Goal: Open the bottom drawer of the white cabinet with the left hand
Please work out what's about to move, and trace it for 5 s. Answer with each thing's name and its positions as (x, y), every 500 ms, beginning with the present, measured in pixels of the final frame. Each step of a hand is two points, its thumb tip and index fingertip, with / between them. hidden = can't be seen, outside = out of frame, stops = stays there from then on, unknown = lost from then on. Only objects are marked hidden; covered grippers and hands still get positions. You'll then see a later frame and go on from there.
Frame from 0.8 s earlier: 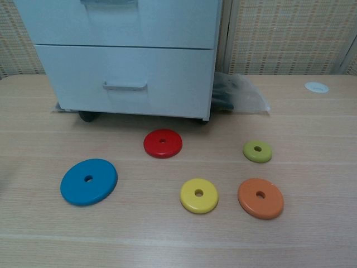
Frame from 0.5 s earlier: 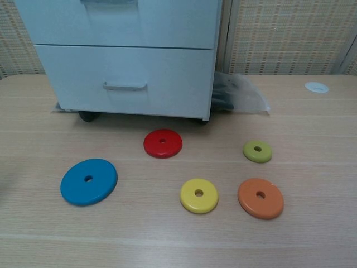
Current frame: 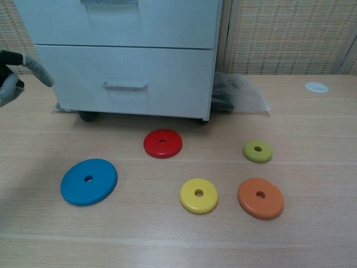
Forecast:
white drawer with handle: (132, 79) (132, 79) (132, 79) (131, 80) (128, 83) (124, 88) (121, 93) (116, 100) (112, 106) (110, 109) (110, 109)
left robot hand: (16, 75)/(52, 85) (73, 78)/(105, 81) (103, 82)/(132, 82) (106, 84)/(133, 86) (101, 89)/(129, 92) (93, 96)/(123, 99) (86, 103)/(119, 106) (81, 111)/(117, 114) (74, 119)/(112, 122) (66, 125)/(107, 127) (58, 125)/(104, 125)

